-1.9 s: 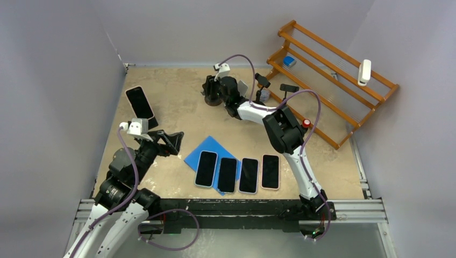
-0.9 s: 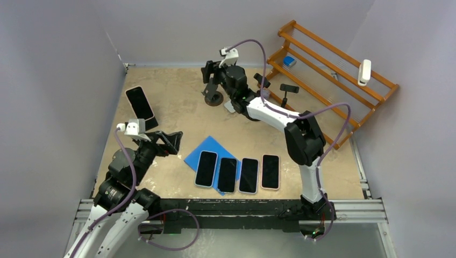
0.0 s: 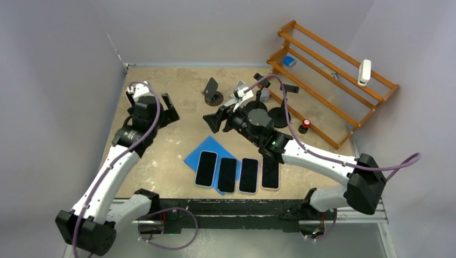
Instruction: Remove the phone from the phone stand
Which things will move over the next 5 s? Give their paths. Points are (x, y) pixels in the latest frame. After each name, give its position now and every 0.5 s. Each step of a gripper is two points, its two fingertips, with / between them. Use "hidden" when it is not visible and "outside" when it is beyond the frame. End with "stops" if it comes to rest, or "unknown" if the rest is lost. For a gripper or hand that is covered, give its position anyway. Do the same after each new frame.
phone with pale pink case: hidden (140, 103) (140, 103) (140, 103) (140, 103) (140, 103) (140, 103) (140, 105) (140, 104) (149, 104) (170, 109)
robot's left gripper: (151, 119)/(173, 111) (133, 120)/(152, 107) (128, 111)/(148, 101) (128, 111)/(148, 101) (130, 110)/(150, 102) (131, 112)/(150, 105) (134, 111)/(149, 105) (132, 113)/(148, 107) (132, 111)/(148, 105) (140, 107)/(156, 101) (166, 112)/(180, 107)
robot's right gripper: (204, 116)/(218, 109) (208, 134)/(220, 126) (211, 135)/(222, 128) (212, 136)/(223, 129) (212, 137)/(223, 129) (212, 137)/(223, 129) (212, 137)/(223, 129) (212, 136)/(224, 129) (212, 136)/(224, 129) (212, 137)/(223, 129) (206, 138)/(216, 129)

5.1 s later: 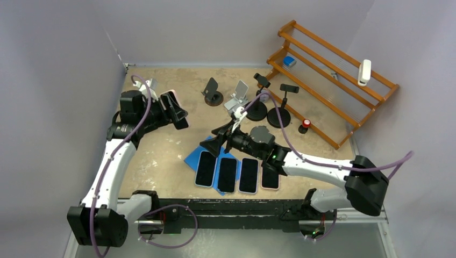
phone with pale pink case: (175, 110) (182, 114) (183, 115) (183, 115) (198, 122) (221, 119) (222, 132) (217, 135) (216, 134) (216, 133) (209, 132)
robot's left gripper: (173, 116)/(186, 113) (182, 121)/(194, 119) (184, 123)/(195, 122) (185, 124)/(196, 122) (182, 114)/(194, 111) (192, 116)/(199, 120) (204, 131)/(205, 136) (212, 134)/(212, 141) (213, 134)/(213, 136) (213, 131)/(213, 132) (206, 132)/(207, 132)
robot's right gripper: (200, 142)/(211, 131) (187, 140)/(202, 127) (185, 132)/(197, 123) (189, 128)/(190, 127) (200, 134)/(201, 133) (222, 132)/(223, 131) (224, 145)/(224, 145) (218, 147)/(218, 147) (217, 147)/(217, 146) (216, 148)/(217, 141) (215, 150)/(221, 141)

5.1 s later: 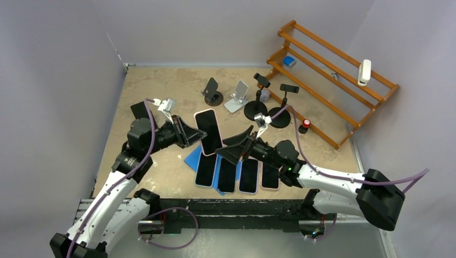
phone with pale pink case: (208, 132) (197, 132) (191, 152) (191, 154) (190, 156) (189, 158) stops
robot's left gripper: (205, 132)/(206, 132) (193, 132)/(195, 132) (188, 151)/(190, 151) (188, 154)/(190, 154) (188, 154)/(190, 154) (185, 155)/(192, 156) (182, 155)/(191, 156) (180, 156)/(189, 157) (179, 157)/(188, 157) (178, 157)/(189, 158) (171, 151)/(185, 151)
robot's right gripper: (216, 150)/(221, 141) (223, 151)/(232, 142) (227, 155)/(238, 146) (231, 155)/(242, 145) stops

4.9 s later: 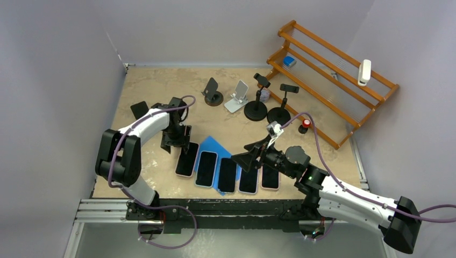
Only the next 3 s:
robot's left gripper: (172, 152)/(186, 153) (167, 145)/(182, 145) (148, 125)/(167, 118) (134, 122)/(153, 111) (132, 125)/(150, 115) (137, 122)/(154, 113) (144, 111)/(157, 106)

